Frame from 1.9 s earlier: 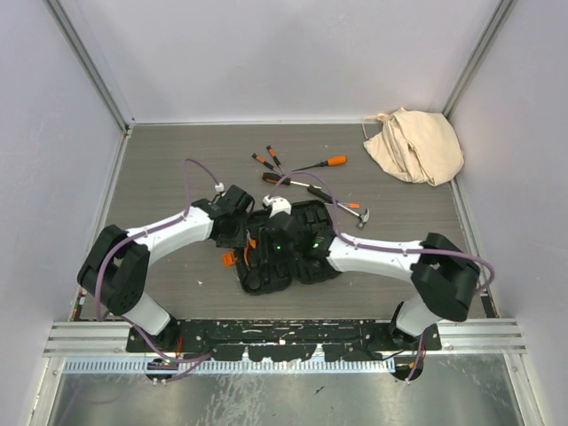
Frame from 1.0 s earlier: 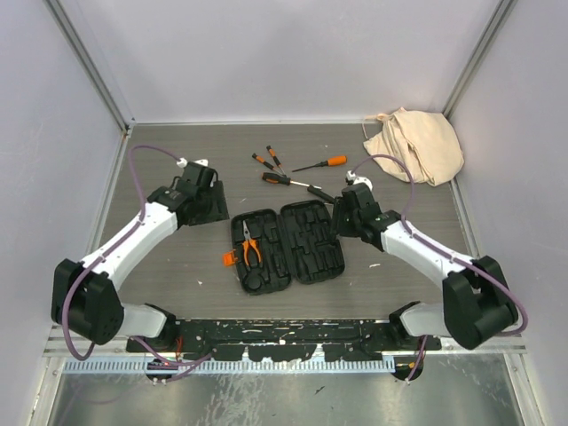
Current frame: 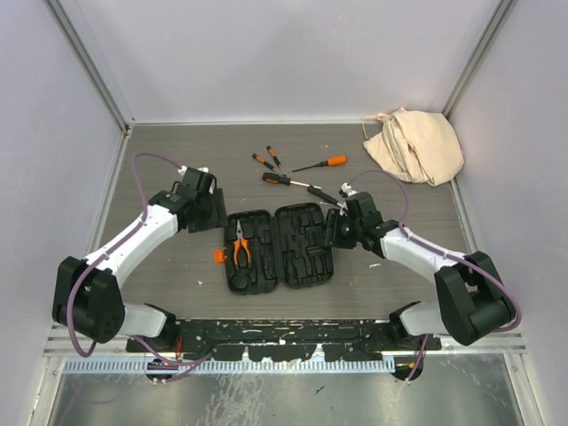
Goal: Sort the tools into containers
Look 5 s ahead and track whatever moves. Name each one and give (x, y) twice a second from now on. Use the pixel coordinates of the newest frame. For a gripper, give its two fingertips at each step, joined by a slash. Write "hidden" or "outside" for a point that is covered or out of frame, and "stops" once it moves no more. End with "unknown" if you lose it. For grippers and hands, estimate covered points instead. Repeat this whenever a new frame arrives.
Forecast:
robot's left gripper: (207, 227)/(226, 223) (197, 223)/(223, 217) (181, 217)/(212, 208) (179, 217)/(210, 210) (180, 218)/(211, 211) (186, 220)/(217, 213) (186, 224)/(217, 218) (186, 224)/(217, 218) (187, 225)/(218, 219) (195, 221)/(225, 215) (208, 219)/(236, 217)
robot's right gripper: (317, 242)/(328, 243) (330, 228)/(348, 232) (335, 216)/(365, 222) (329, 203)/(358, 204) (332, 196)/(356, 196) (323, 192)/(340, 190) (316, 195)/(329, 191) (319, 197)/(324, 195) (326, 194)/(331, 192) (343, 185)/(349, 184) (344, 186)/(350, 184)

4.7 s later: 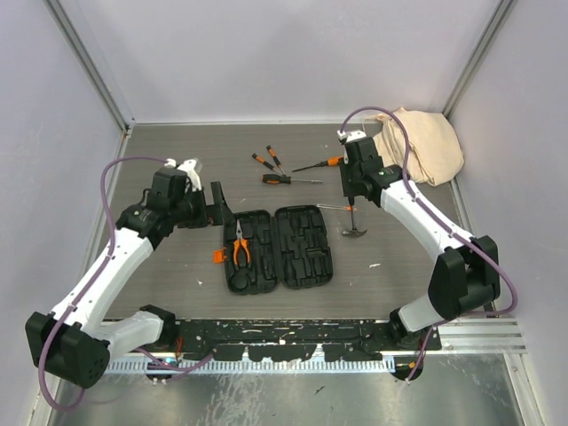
claw hammer: (351, 208) (322, 203) (293, 199) (264, 194) (253, 193) (252, 199) (254, 207) (255, 219) (256, 235) (257, 244) (257, 245)
robot's left gripper: (204, 218)/(233, 215) (202, 215)/(232, 213) (186, 217)/(218, 216) (178, 217)/(212, 216) (177, 217)/(211, 216) (177, 217)/(211, 216) (177, 217)/(211, 217) (177, 218)/(211, 217) (177, 219)/(211, 218) (182, 221)/(215, 220) (203, 222)/(232, 220)
robot's right gripper: (347, 188)/(353, 187) (338, 184)/(345, 182) (300, 171)/(306, 168) (261, 182)/(267, 179) (247, 181)/(252, 178) (246, 184)/(252, 181) (245, 190)/(250, 187) (251, 210)/(258, 205) (249, 236)/(259, 227) (255, 251)/(267, 241) (267, 245)/(281, 240)

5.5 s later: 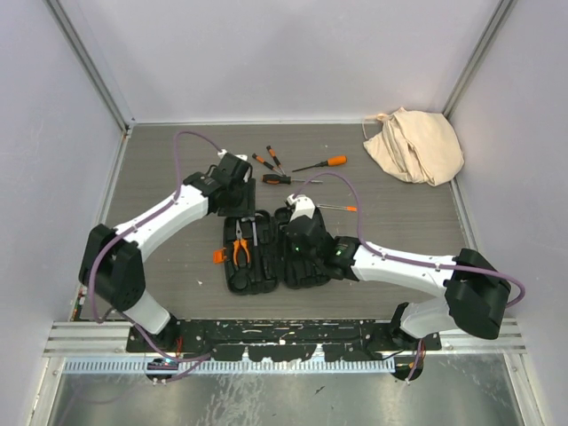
robot's left gripper: (236, 213)/(253, 213) (248, 217)/(254, 217) (250, 219)/(254, 219) (252, 221)/(255, 221) (253, 221)/(254, 221) (253, 221)/(254, 221) (253, 221)/(254, 221) (253, 221)/(254, 221) (253, 221)/(254, 221) (253, 222)/(254, 222) (257, 201)/(262, 201)
robot's right gripper: (270, 247)/(285, 245) (271, 254)/(280, 252) (270, 254)/(278, 253) (268, 253)/(276, 253) (261, 251)/(267, 251) (254, 250)/(260, 250) (256, 257)/(263, 256) (258, 259)/(261, 259) (257, 258)/(259, 258) (257, 259)/(258, 259) (258, 254)/(262, 254)

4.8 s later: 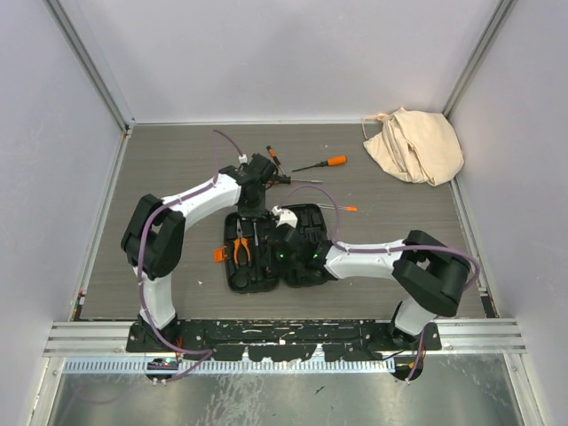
slim metal knife with orange end: (337, 208) (337, 208) (337, 208) (337, 208) (337, 208) (337, 208) (337, 208) (338, 209) (344, 218) (346, 224) (348, 228)
robot's left gripper: (254, 217)/(257, 217) (245, 181)/(252, 181) (196, 204)/(212, 203) (191, 224)/(210, 222) (194, 226)/(214, 225) (194, 226)/(214, 225) (192, 228)/(213, 226) (190, 227)/(211, 226) (194, 228)/(214, 227) stops
robot's right gripper: (261, 261)/(264, 260) (269, 236)/(274, 235) (331, 208)/(339, 209) (344, 218)/(355, 221) (341, 205)/(353, 206) (335, 203)/(352, 202) (334, 207)/(350, 204) (333, 208)/(347, 205) (341, 217)/(346, 216) (345, 225)/(349, 225) (345, 230)/(352, 230)

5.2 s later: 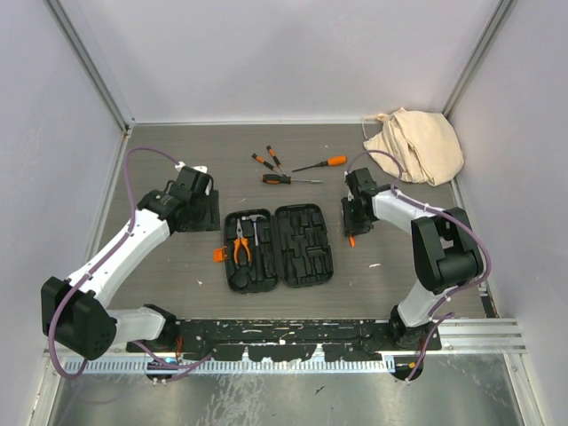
slim metal knife with orange end: (348, 228) (349, 228) (349, 229) (349, 229) (349, 230) (351, 229) (348, 225) (307, 230) (275, 237) (267, 241) (268, 246)
robot's right gripper: (346, 234)/(353, 234) (350, 234)/(353, 234) (349, 226)/(355, 226) (349, 236)/(357, 236) (350, 241)/(356, 241) (352, 240)/(355, 240) (347, 236)/(350, 236) (304, 243)/(307, 243) (275, 251)/(277, 251) (267, 256)/(270, 255) (268, 257)/(273, 256)

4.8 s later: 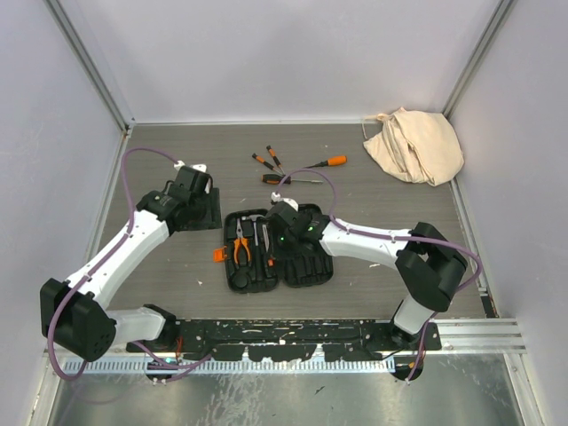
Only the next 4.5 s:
robot's left gripper: (198, 225)/(219, 223) (198, 225)/(219, 223) (219, 222)/(236, 220) (256, 231)/(267, 231) (260, 236)/(269, 236) (263, 239)/(270, 239) (263, 240)/(270, 239) (261, 233)/(272, 232) (267, 233)/(270, 233) (268, 238)/(270, 238)
robot's right gripper: (269, 256)/(272, 256) (268, 257)/(275, 256) (280, 243)/(286, 243) (292, 250)/(299, 250) stops

